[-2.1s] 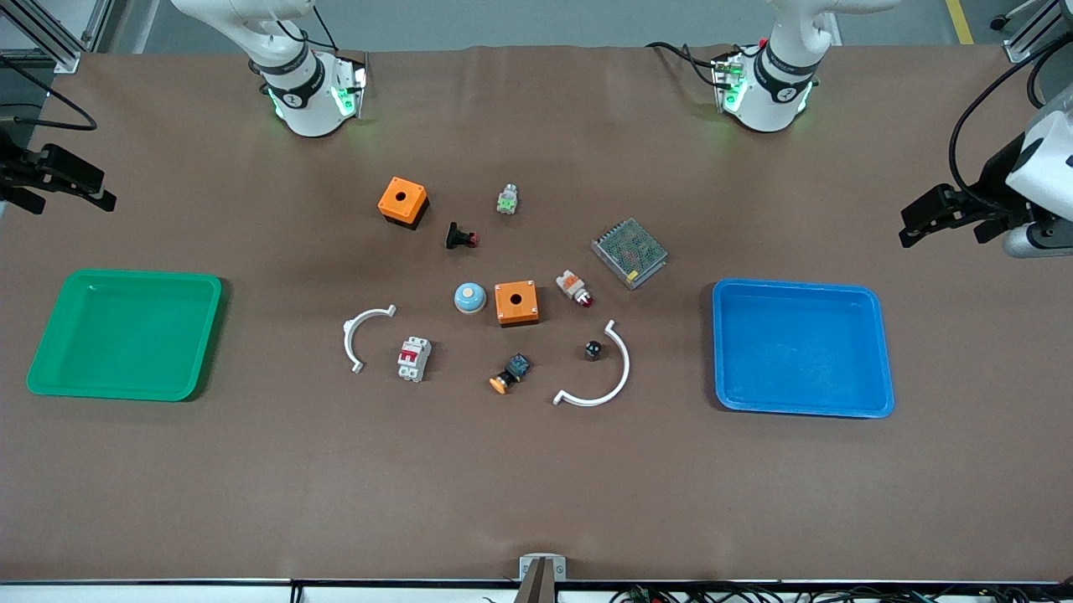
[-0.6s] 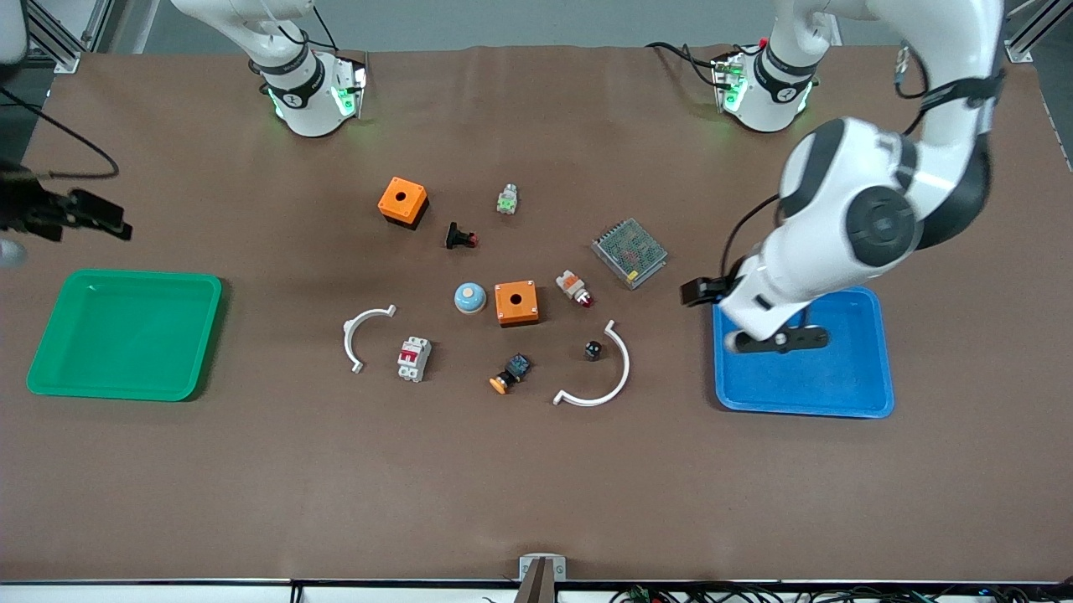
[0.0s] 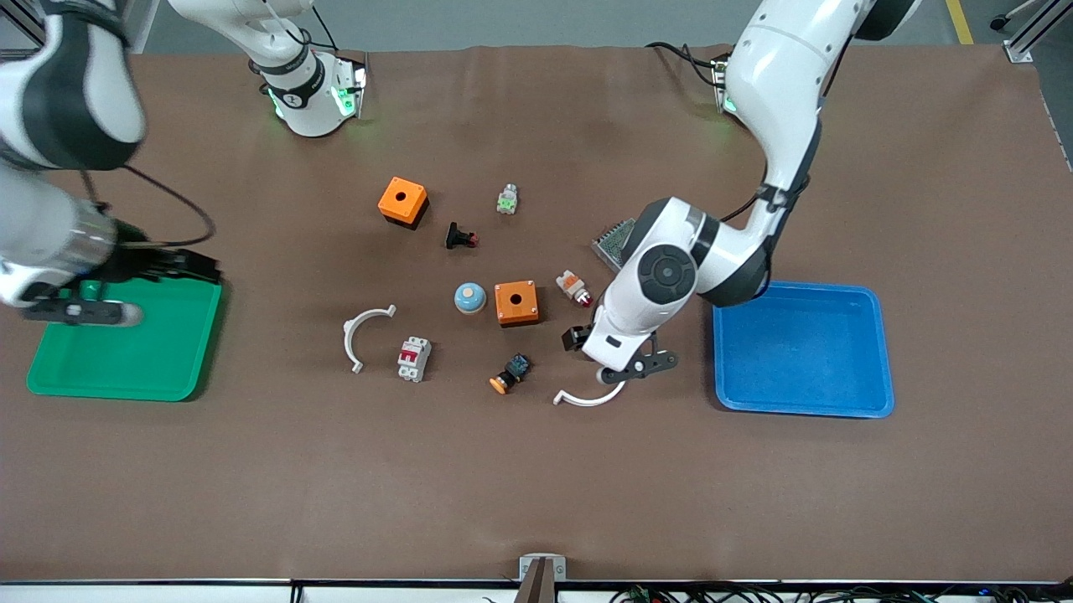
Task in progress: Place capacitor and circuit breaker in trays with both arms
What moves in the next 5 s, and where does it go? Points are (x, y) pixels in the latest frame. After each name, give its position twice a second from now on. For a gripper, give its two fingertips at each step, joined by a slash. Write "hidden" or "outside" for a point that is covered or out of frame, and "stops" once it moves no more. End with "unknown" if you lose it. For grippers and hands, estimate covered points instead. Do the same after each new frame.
small black capacitor: hidden hidden hidden hidden hidden (648, 363) (762, 359) (792, 356) stops
white and red circuit breaker: (414, 358) (414, 358) (414, 358) (414, 358) (414, 359) (403, 362) (360, 369) (222, 360) (123, 342) (109, 336) (117, 335)
robot's left gripper: (577, 346)/(621, 334) (574, 348)/(616, 337) (578, 351)/(611, 342) (582, 348)/(605, 343) (587, 353)/(602, 349) (654, 365)/(670, 358) (768, 358)/(785, 353) (800, 353)/(817, 348) (786, 351)/(802, 347) (782, 352)/(799, 348) (804, 337)/(851, 327)
robot's right gripper: (170, 276)/(225, 279) (344, 304)/(393, 311) (387, 327)/(432, 336) (394, 339)/(437, 347) (394, 350)/(435, 358) (404, 355)/(424, 359) (371, 361)/(389, 366) (216, 358)/(236, 364) (116, 337)/(135, 339) (100, 327)/(119, 327) (111, 331)/(129, 331)

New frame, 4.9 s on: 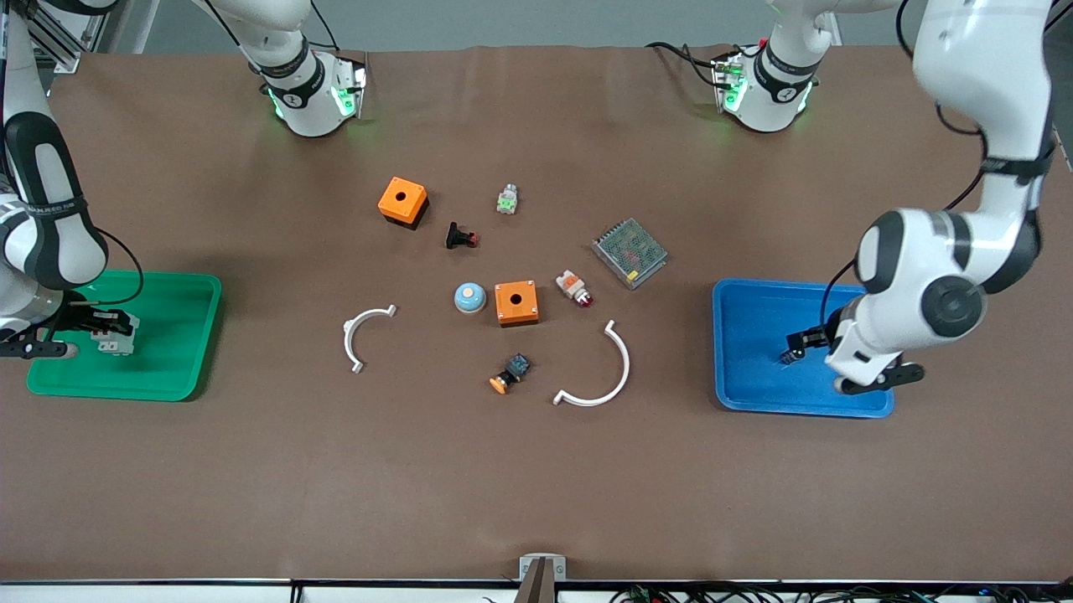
robot's left gripper: (797, 342)/(838, 333) (855, 287)/(912, 278) (894, 236)/(958, 227) (916, 247)/(985, 238) (915, 254)/(984, 245) (913, 257)/(982, 249) (914, 256)/(983, 249) (914, 254)/(985, 250) (901, 241)/(968, 237) stops
robot's right gripper: (110, 331)/(128, 331) (116, 333)/(137, 333) (88, 343)/(132, 341) (99, 354)/(150, 351) (147, 334)/(200, 334) (111, 276)/(171, 274) (112, 267)/(172, 265) (100, 266)/(161, 264) (69, 251)/(132, 252) (66, 238)/(130, 238) (56, 214)/(123, 212)

